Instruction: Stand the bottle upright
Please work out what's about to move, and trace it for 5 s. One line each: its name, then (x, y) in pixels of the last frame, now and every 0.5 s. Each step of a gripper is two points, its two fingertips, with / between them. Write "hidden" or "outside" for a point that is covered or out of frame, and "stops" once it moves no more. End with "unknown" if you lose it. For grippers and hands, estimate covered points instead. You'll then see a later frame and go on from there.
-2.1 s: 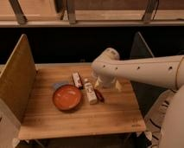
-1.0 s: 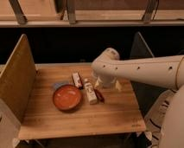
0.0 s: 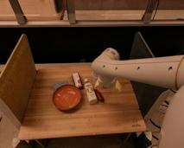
translucent plastic cup: (99, 77) (99, 77) (99, 77) (99, 77) (99, 77) (99, 77) (99, 77) (101, 77) (105, 76) (106, 76) (106, 76)
robot's right gripper: (98, 89)/(118, 91) (87, 85)/(106, 83) (81, 84)/(99, 81) (80, 84)/(98, 81) (75, 84)/(92, 80) (72, 84)/(88, 81) (75, 85)/(91, 82) (79, 85)/(94, 83) (82, 83)/(98, 82) (85, 83)/(101, 82) (85, 83)/(101, 82)

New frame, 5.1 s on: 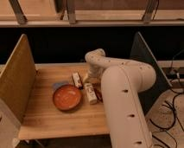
white labelled bottle: (90, 92) (91, 93) (92, 91) (91, 84) (91, 82) (90, 81) (89, 77) (89, 79) (90, 78) (89, 74) (85, 73)
robot's right gripper: (85, 83)/(100, 82) (88, 85)/(94, 85) (90, 81)/(91, 81) (88, 72)/(89, 71) (86, 69)/(87, 69) (86, 68)/(87, 68) (84, 65)/(85, 65) (82, 66)/(83, 66) (82, 67)/(83, 66) (82, 62)/(83, 61) (78, 62)/(78, 61)

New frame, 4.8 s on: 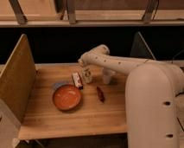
white labelled bottle: (87, 73) (83, 74) (83, 74) (83, 74) (83, 74) (83, 74) (82, 71) (82, 70) (87, 73) (89, 75) (89, 75)
robot's right gripper: (80, 61)/(81, 61) (77, 62)/(78, 61) (77, 62)/(78, 61) (77, 62)/(78, 61) (76, 62)/(77, 61) (76, 62)/(77, 61) (74, 59)/(75, 58) (75, 58)/(75, 57) (81, 59)/(82, 59) (82, 62)/(83, 61) (79, 64)/(86, 59)

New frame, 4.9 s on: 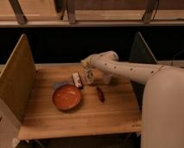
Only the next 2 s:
robot's right gripper: (80, 63)/(85, 60) (77, 66)/(89, 57) stops

